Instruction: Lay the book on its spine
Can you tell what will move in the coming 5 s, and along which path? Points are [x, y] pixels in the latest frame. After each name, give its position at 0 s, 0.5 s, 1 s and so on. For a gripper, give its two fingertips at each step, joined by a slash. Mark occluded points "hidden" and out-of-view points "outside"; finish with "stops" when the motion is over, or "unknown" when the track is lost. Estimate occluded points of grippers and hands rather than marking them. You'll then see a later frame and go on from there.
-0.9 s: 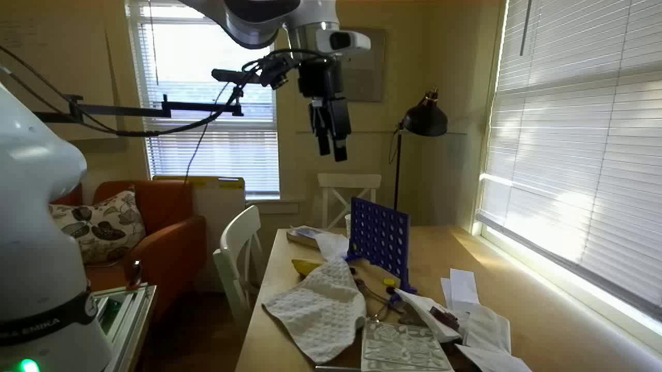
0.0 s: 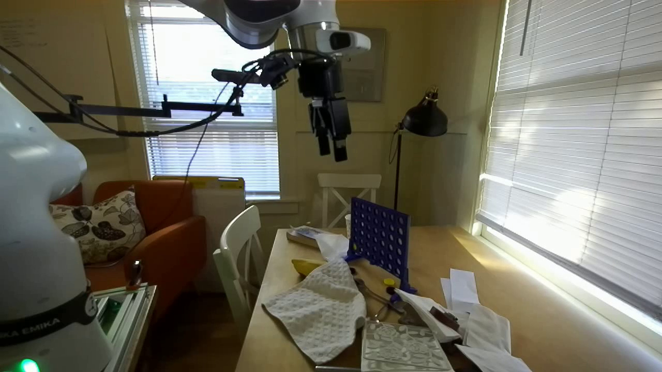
gripper: [343, 160]/[328, 155] [349, 163]/[333, 153] [345, 218]/[335, 181] [337, 287]/[328, 233] [348, 345]/[338, 284] [344, 364]/[332, 300] outside/[357, 355] outside/[377, 354] outside/[388, 364] outside/[385, 358] outside/[395, 351]

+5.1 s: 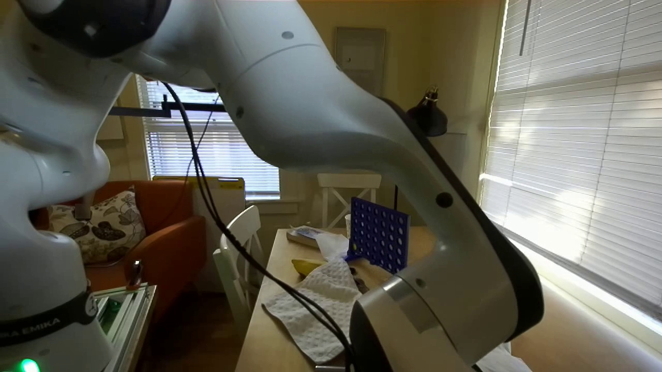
grey patterned book: hidden hidden hidden hidden [396, 321] [395, 315] [395, 334] [395, 339] [394, 337] stops
gripper: outside/[396, 350] outside/[409, 346] outside/[414, 356] [415, 359]/[414, 349] [410, 311]/[407, 304] [415, 297]/[412, 292] [414, 318]/[411, 314] [411, 314]/[408, 310] [409, 309]/[406, 305] [412, 312]/[403, 298] [413, 294]/[392, 272]

